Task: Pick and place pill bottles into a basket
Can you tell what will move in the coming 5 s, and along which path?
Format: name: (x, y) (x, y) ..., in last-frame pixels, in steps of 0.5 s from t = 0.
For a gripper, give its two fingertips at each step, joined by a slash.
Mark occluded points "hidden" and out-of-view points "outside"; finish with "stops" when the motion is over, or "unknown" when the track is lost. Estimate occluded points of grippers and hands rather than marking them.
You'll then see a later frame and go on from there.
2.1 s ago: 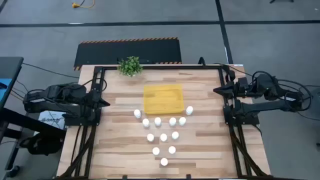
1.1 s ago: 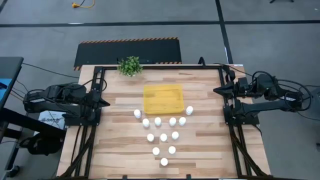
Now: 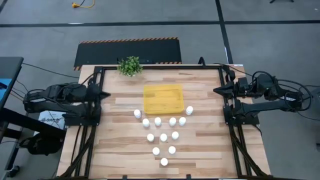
robot's right gripper: (213, 90)/(213, 90) (213, 90)/(213, 90) (217, 86)/(217, 86) (212, 81)/(212, 81) (207, 80)/(207, 80) (208, 88)/(209, 84) (208, 102)/(210, 93) (202, 112)/(203, 103) (198, 116)/(198, 107) (197, 117)/(196, 109) (196, 114)/(194, 106)

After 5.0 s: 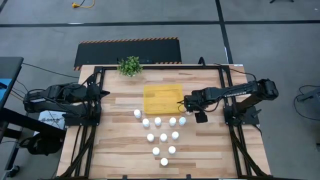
white pill bottle: (190, 111) (190, 111) (190, 111) (190, 111) (190, 111) (190, 111) (190, 111) (190, 111) (191, 108) (187, 101) (178, 97)
robot's right gripper: (196, 114)/(194, 106) (195, 110)/(194, 102) (194, 114)/(193, 106) (193, 113)/(191, 105) (192, 115)/(190, 108) (190, 115)/(189, 107) (190, 114)/(189, 108) (191, 114)/(190, 108) (193, 111)/(192, 106) (189, 102)/(188, 97) (179, 97)/(178, 92)

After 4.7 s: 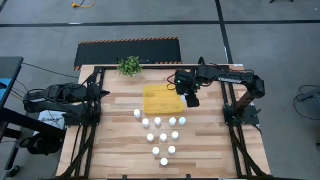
white pill bottle: (184, 98) (174, 96) (171, 98) (169, 99) (168, 100) (167, 102) stops
robot's right gripper: (186, 99)/(185, 94) (176, 97)/(175, 93) (173, 101)/(172, 97) (170, 101)/(169, 96) (169, 102)/(168, 97) (167, 102)/(166, 97) (169, 105)/(168, 100) (168, 105)/(166, 101) (169, 106)/(167, 101) (171, 107)/(169, 101) (175, 102)/(174, 96)

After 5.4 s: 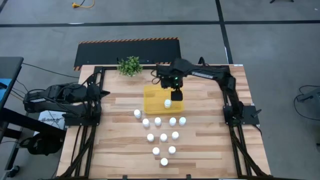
robot's right gripper: (176, 96)/(176, 88) (182, 86)/(184, 78) (194, 105)/(197, 96) (186, 120)/(189, 112) (189, 128)/(189, 120) (188, 127)/(188, 119) (186, 124)/(186, 116) (183, 125)/(182, 117) (183, 124)/(182, 118) (183, 124)/(183, 119) (186, 124)/(186, 119)

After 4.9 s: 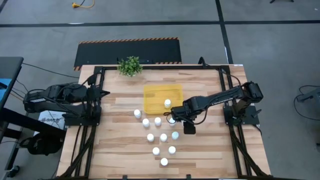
white pill bottle: (183, 120) (181, 112) (178, 97) (176, 93) (174, 95) (174, 100) stops
robot's right gripper: (186, 125)/(186, 119) (182, 114)/(182, 109) (179, 98)/(179, 93) (177, 93)/(177, 88) (176, 98)/(175, 94) (175, 102)/(174, 97) (175, 103)/(174, 97) (174, 102)/(174, 95) (182, 103)/(182, 96) (183, 106)/(183, 97) (196, 112)/(197, 104)

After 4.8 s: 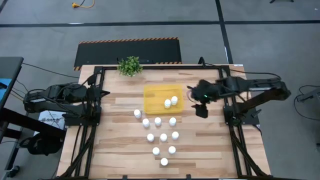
robot's right gripper: (192, 107)/(193, 98) (195, 118)/(197, 110) (186, 126)/(188, 118) (181, 127)/(183, 119) (180, 124)/(181, 116) (178, 125)/(179, 117) (176, 125)/(176, 117) (175, 124)/(175, 116) (180, 124)/(180, 116) stops

